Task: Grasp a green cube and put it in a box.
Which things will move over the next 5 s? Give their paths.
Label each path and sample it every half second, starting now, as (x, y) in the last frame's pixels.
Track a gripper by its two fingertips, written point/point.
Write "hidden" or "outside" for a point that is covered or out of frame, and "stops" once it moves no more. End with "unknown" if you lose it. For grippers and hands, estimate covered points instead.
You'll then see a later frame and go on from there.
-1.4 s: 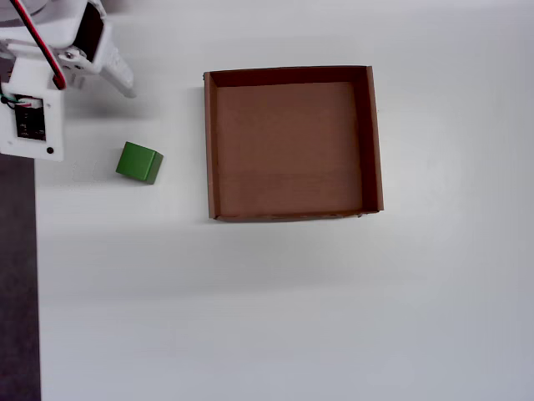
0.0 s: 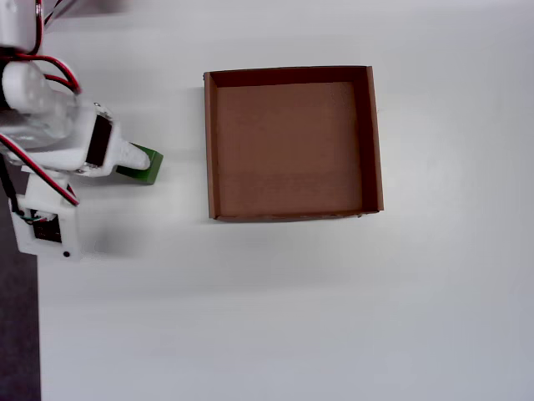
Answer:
green cube: (139, 163) (139, 163) (139, 163) (141, 161) (145, 155) (144, 155) (146, 154) (146, 151) stops
gripper: (83, 162)/(106, 177) (93, 172)/(115, 186) (99, 190)/(120, 204) (112, 186)/(133, 199) (109, 171)/(130, 184) (109, 164)/(130, 178) (114, 166)/(135, 179) (113, 153)/(135, 166) (113, 155)/(134, 168) (113, 158)/(134, 171) (113, 156)/(131, 167)

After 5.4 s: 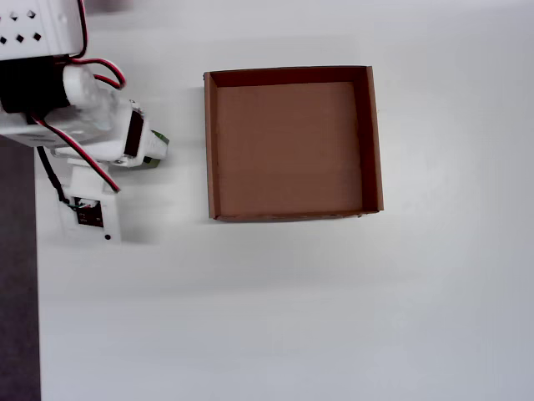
green cube: (147, 147) (142, 142) (141, 138) (142, 135) (154, 134) (196, 119) (231, 108) (252, 106) (268, 106) stops
gripper: (113, 155)/(127, 164) (113, 154)/(123, 160) (113, 154)/(121, 159) (113, 148)/(120, 152) (122, 152)/(130, 157) (172, 132)/(181, 135) (209, 130)/(218, 133) (229, 129)/(238, 131) (246, 135)/(255, 136) (250, 133)/(261, 134) (180, 135)/(197, 142)

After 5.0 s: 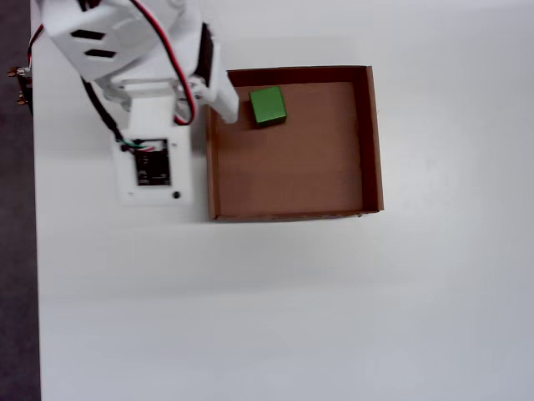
gripper: (180, 135)/(197, 142) (88, 72)/(99, 84) (89, 61)/(97, 72) (89, 66)/(97, 77) stops

